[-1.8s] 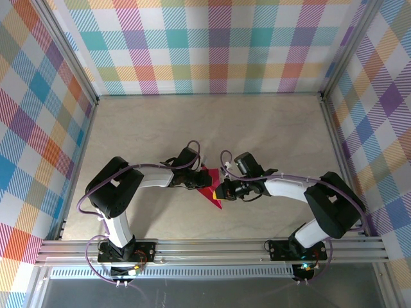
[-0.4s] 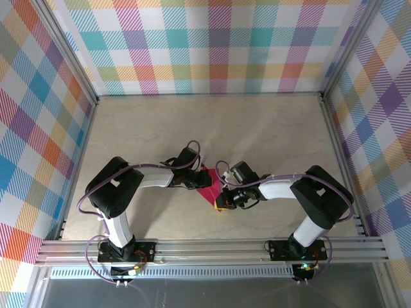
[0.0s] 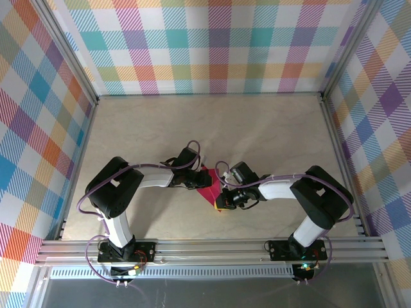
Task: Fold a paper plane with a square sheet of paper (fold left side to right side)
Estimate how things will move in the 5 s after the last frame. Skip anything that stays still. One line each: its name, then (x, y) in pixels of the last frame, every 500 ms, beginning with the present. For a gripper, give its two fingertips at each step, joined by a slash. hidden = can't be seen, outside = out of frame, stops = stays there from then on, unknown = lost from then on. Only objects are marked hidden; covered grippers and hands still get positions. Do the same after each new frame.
robot's left gripper: (211, 184)/(211, 184) (211, 184)/(211, 184) (211, 184)/(211, 184) (211, 184)/(211, 184) (211, 184)/(211, 184) (210, 184)/(210, 184) (210, 182)/(210, 182) (215, 187)/(215, 187) (213, 189)/(213, 189) (211, 187)/(211, 186) (204, 177)/(204, 177)
robot's right gripper: (216, 208)/(216, 208) (216, 209)/(217, 209) (218, 212)/(218, 212) (218, 208)/(218, 208) (213, 196)/(213, 196) (217, 199)/(217, 199) stops

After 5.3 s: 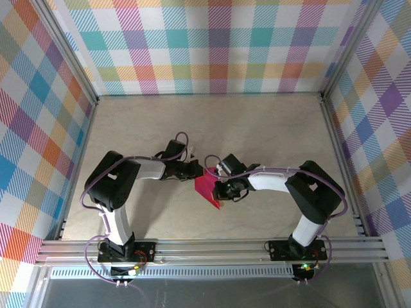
robot's left gripper: (203, 173)/(203, 173) (199, 165)/(199, 165) (196, 159)/(197, 159) (210, 179)/(210, 179) stops
robot's right gripper: (216, 200)/(216, 200) (216, 199)/(216, 199) (216, 201)/(217, 201) (216, 202)/(216, 201) (215, 201)/(215, 201) (212, 198)/(212, 198) (212, 196)/(212, 196) (215, 201)/(215, 201) (219, 204)/(219, 204) (222, 208)/(222, 208) (223, 210)/(224, 210)

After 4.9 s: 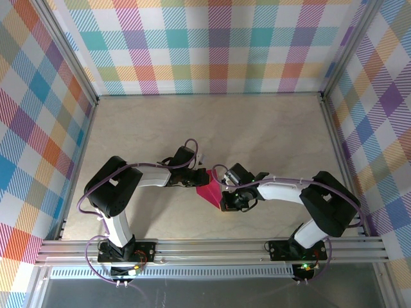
red folded paper: (209, 187) (208, 186) (208, 185) (208, 185) (208, 171) (202, 166) (201, 165) (203, 163) (205, 162) (208, 161) (214, 162)
robot's left gripper: (208, 181)/(208, 181) (207, 178)/(209, 178) (197, 167)/(202, 167) (178, 166)/(188, 166) (179, 160)/(189, 161) (196, 162)/(200, 162) (202, 161)/(203, 161) (203, 160)/(203, 160) (206, 159)/(207, 160) stops
robot's right gripper: (223, 210)/(223, 210) (223, 207)/(226, 207) (217, 192)/(225, 191) (214, 189)/(217, 189) (213, 175)/(213, 175) (210, 169)/(210, 169) (209, 169)/(209, 169) (212, 170)/(216, 166) (214, 177)/(221, 173) (214, 171)/(216, 169) (219, 170)/(219, 169)

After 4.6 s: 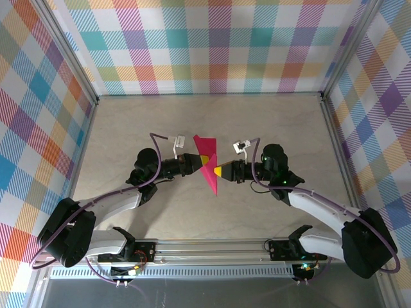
red folded paper: (208, 161) (215, 162) (222, 162) (230, 170) (229, 178) (221, 181) stops
robot's left gripper: (208, 158)/(209, 158) (202, 158)/(204, 159) (164, 157)/(173, 158) (141, 167)/(153, 165) (136, 169)/(148, 167) (147, 166)/(161, 165) (165, 166)/(177, 165) (187, 172)/(197, 170) (201, 180)/(210, 178) (210, 179)/(217, 177) (214, 178)/(216, 177)
robot's right gripper: (215, 170)/(216, 169) (221, 170)/(221, 170) (228, 169)/(229, 169) (230, 173)/(230, 173) (225, 185)/(227, 182) (219, 182)/(232, 175) (232, 177)/(254, 173) (241, 176)/(260, 181) stops

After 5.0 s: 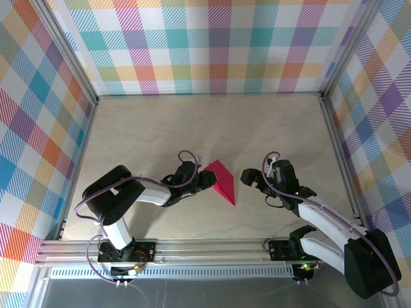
red folded paper: (221, 181) (217, 177) (212, 173) (212, 174) (212, 177) (213, 179) (216, 183) stops
robot's left gripper: (214, 178)/(216, 177) (211, 169)/(211, 168) (202, 163)/(202, 163) (204, 170)/(204, 170) (205, 172)/(205, 172) (203, 173)/(205, 174) (194, 177)/(200, 178) (195, 181)/(203, 186) (212, 195)/(221, 203) (217, 196)/(225, 205) (214, 194)/(221, 201)
robot's right gripper: (244, 176)/(261, 181) (241, 175)/(257, 180) (227, 170)/(235, 170) (219, 169)/(221, 168) (218, 164)/(220, 163) (220, 163)/(220, 163) (223, 173)/(223, 173) stops

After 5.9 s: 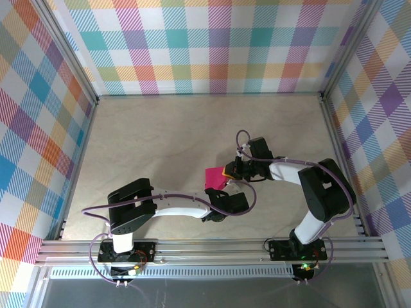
red folded paper: (216, 185) (214, 188) (213, 186) (213, 184) (211, 184) (213, 180) (215, 178) (217, 177) stops
robot's left gripper: (216, 198)/(217, 199) (210, 201)/(210, 201) (210, 198)/(210, 198) (207, 195)/(208, 195) (210, 193)/(210, 193) (213, 188)/(213, 188) (216, 187)/(216, 187) stops
robot's right gripper: (224, 174)/(224, 174) (224, 172)/(226, 173) (238, 158)/(247, 164) (242, 162)/(253, 169) (237, 170)/(246, 176) (226, 175)/(234, 180) (222, 176)/(230, 181) (220, 174)/(227, 178) (218, 172)/(225, 176) (218, 174)/(225, 177) (218, 176)/(224, 179)

